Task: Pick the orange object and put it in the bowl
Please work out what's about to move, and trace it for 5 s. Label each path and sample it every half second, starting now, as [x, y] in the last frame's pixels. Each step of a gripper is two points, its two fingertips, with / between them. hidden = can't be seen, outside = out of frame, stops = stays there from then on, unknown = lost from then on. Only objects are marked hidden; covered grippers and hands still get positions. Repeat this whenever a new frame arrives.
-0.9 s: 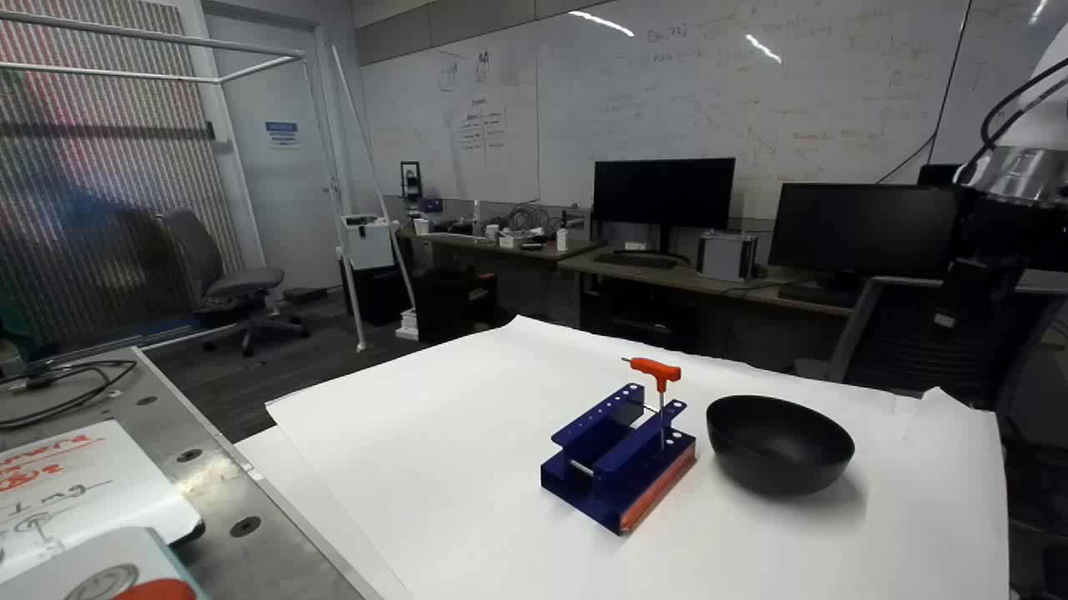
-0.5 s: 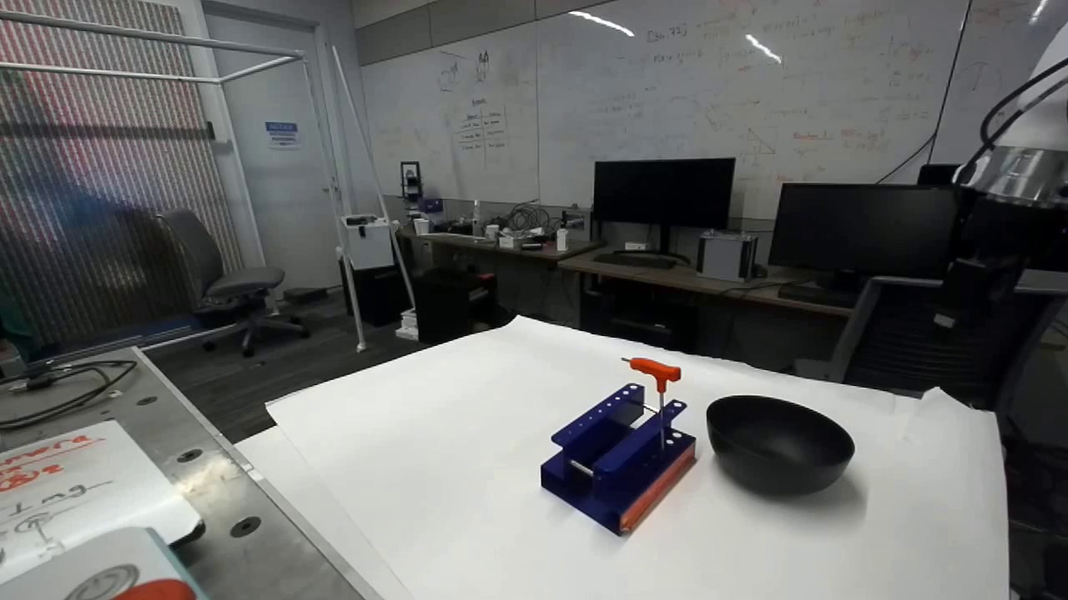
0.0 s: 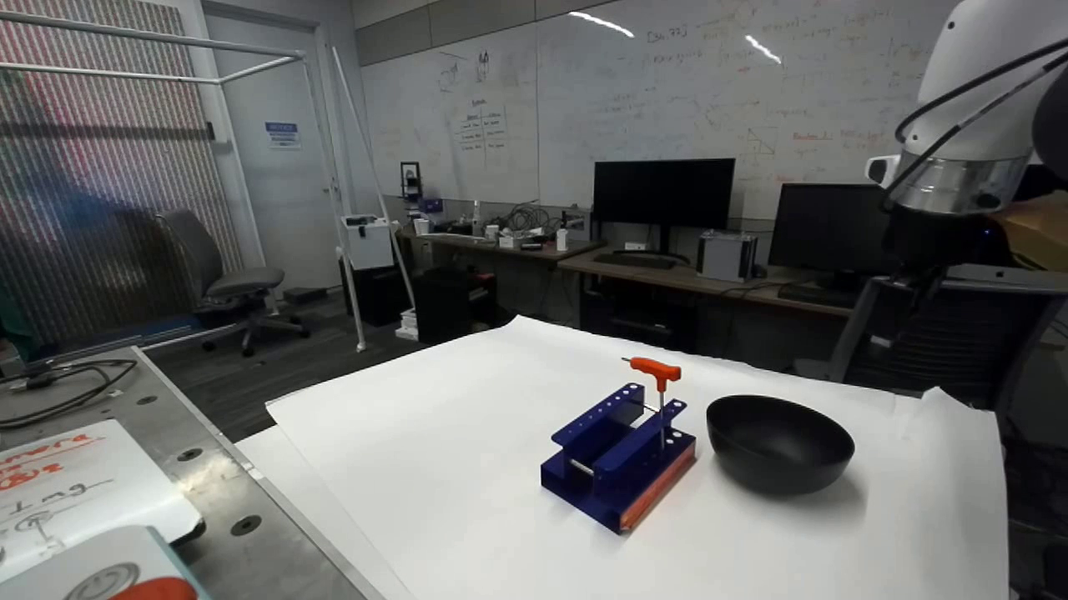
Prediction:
orange T-handle hex key: [659, 387] [659, 387] [659, 387] [659, 387] [659, 387] [659, 387] [668, 375] [677, 363] [734, 280] [783, 333] hidden
gripper: [904, 326]/[878, 360] [851, 351]/[826, 398] [767, 367]/[729, 403] [718, 366]/[679, 393] [691, 366]/[651, 389] [662, 391]/[633, 409] [673, 391]/[666, 395] [677, 374]/[671, 378] [732, 288]/[726, 293] [786, 331]/[781, 337] [767, 416]/[761, 427]

